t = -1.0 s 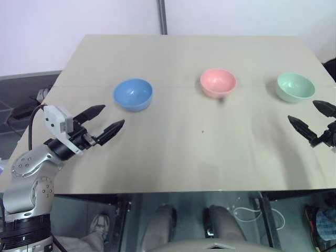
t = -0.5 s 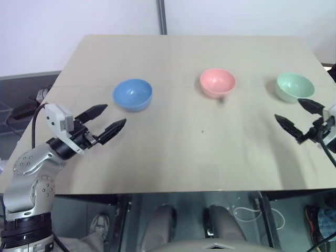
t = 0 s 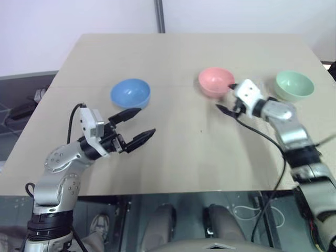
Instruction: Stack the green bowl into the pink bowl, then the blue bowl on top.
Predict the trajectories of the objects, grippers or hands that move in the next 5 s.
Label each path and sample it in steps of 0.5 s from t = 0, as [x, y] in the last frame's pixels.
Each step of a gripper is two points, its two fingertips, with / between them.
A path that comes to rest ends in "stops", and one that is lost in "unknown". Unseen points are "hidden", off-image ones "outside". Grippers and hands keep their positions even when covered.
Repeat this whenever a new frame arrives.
pink bowl: [217, 83] [219, 81] [219, 87] [226, 107] [225, 107] [223, 106] [222, 105] [221, 104] [224, 103] [227, 104] [229, 105]
green bowl: [295, 86] [295, 86] [295, 86] [295, 86] [294, 84] [273, 89] [244, 97] [214, 106] [222, 99] [225, 100] [229, 102]
blue bowl: [132, 94] [132, 94] [132, 94] [132, 94] [132, 94] [132, 94] [132, 94] [132, 94] [132, 94] [133, 92] [159, 85]
left gripper: [142, 109]/[156, 129] [138, 115]/[155, 133] [138, 110]/[156, 127] [138, 102]/[156, 118] [149, 94]/[165, 113] [151, 93]/[165, 113] [146, 93]/[160, 112] [140, 92]/[155, 110] [135, 89]/[152, 107] [129, 89]/[148, 105] [149, 89]/[167, 101]
right gripper: [216, 104]/[228, 86] [209, 99]/[217, 91] [207, 109]/[212, 101] [218, 127]/[226, 108] [257, 100]/[274, 88] [254, 98]/[268, 88] [233, 106]/[244, 94] [213, 115]/[220, 100] [218, 115]/[232, 95] [218, 123]/[233, 102] [227, 128]/[246, 109]

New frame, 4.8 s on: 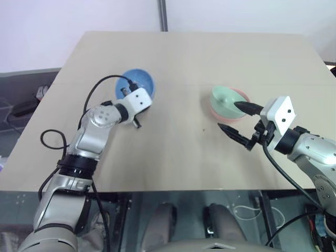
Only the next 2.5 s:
blue bowl: [135, 88] [195, 80] [241, 84] [233, 95] stops
left gripper: [124, 90]/[146, 102] [187, 89]/[198, 100] [240, 87]/[237, 104] [190, 81]/[195, 103] [165, 102]/[173, 120] [144, 120]/[156, 135]
right gripper: [217, 123]/[234, 103] [242, 135]/[264, 118] [262, 144]/[287, 129] [256, 140]/[280, 124] [261, 139]/[283, 123] [265, 140]/[285, 123]

